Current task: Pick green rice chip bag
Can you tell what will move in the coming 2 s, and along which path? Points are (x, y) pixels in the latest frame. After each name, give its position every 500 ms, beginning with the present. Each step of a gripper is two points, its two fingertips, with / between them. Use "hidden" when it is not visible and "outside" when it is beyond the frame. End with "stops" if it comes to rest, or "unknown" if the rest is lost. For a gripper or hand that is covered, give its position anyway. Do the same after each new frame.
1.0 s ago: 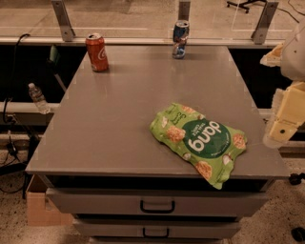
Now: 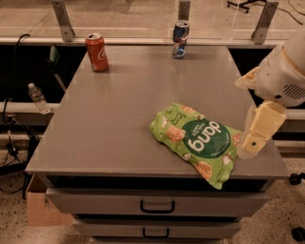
green rice chip bag: (199, 141) (199, 141) (199, 141) (194, 137) (185, 127)
robot gripper: (243, 156)/(236, 84) (223, 164)/(220, 101) (206, 169)/(207, 116) (197, 157)/(202, 117) (190, 137)/(197, 111)

